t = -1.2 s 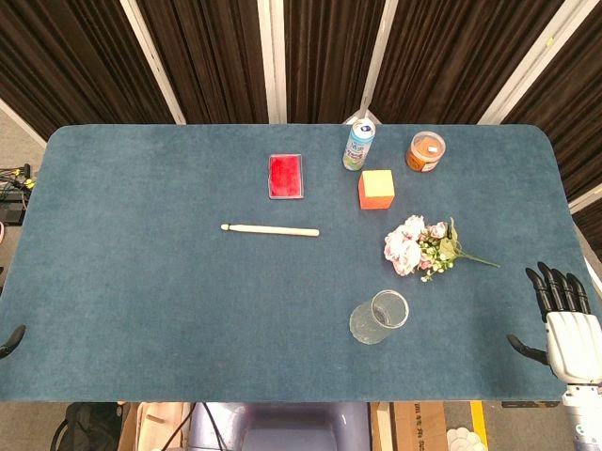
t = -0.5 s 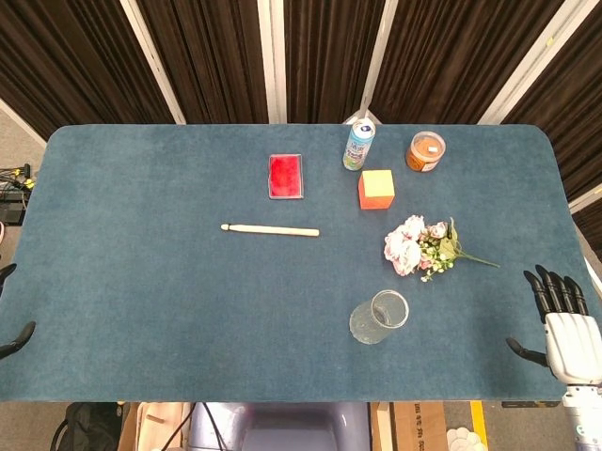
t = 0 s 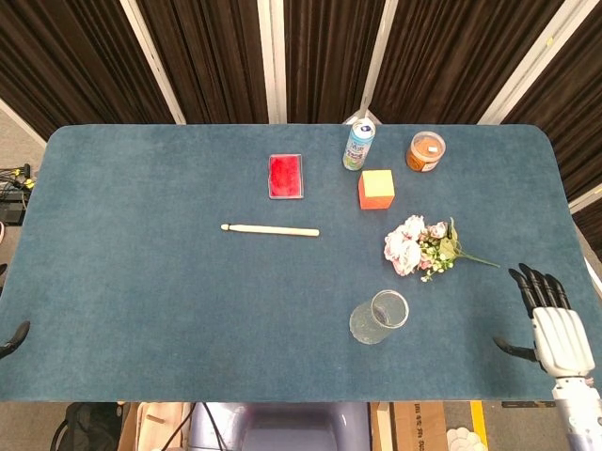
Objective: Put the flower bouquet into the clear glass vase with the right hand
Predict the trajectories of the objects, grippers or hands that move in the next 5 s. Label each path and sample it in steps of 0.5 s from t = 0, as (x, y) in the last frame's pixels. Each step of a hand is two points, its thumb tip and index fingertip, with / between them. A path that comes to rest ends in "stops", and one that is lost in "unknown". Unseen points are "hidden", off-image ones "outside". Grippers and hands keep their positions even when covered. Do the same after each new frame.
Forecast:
pink flower bouquet: (426, 248) (426, 248) (426, 248) (426, 249) (425, 251) (427, 236) (429, 217) (460, 186) (456, 215) (454, 239) (455, 260)
right robot hand: (495, 339)/(510, 270) (463, 300)/(468, 231) (429, 281)/(429, 220) (417, 274)/(417, 220) (419, 270)/(418, 225) (428, 252)/(427, 210) (438, 229)/(438, 191) (468, 210)/(473, 169) (449, 238)/(463, 195) (445, 263)/(459, 218) (449, 285)/(458, 239)

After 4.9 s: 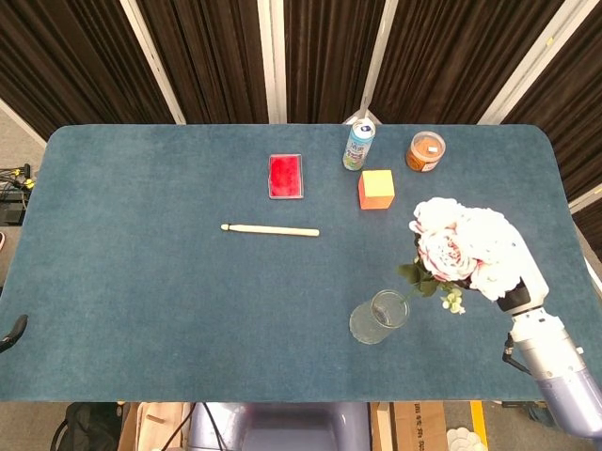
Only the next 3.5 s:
pink flower bouquet: (458, 256) (443, 276) (423, 286) (400, 299) (379, 311) stops
right robot hand: (451, 281)/(461, 235) (440, 300)/(448, 254) (423, 310)/(429, 262) (415, 324)/(409, 259) (424, 337)/(411, 249) (459, 333)/(467, 249) (502, 331)/(518, 260) (499, 353)/(511, 287)

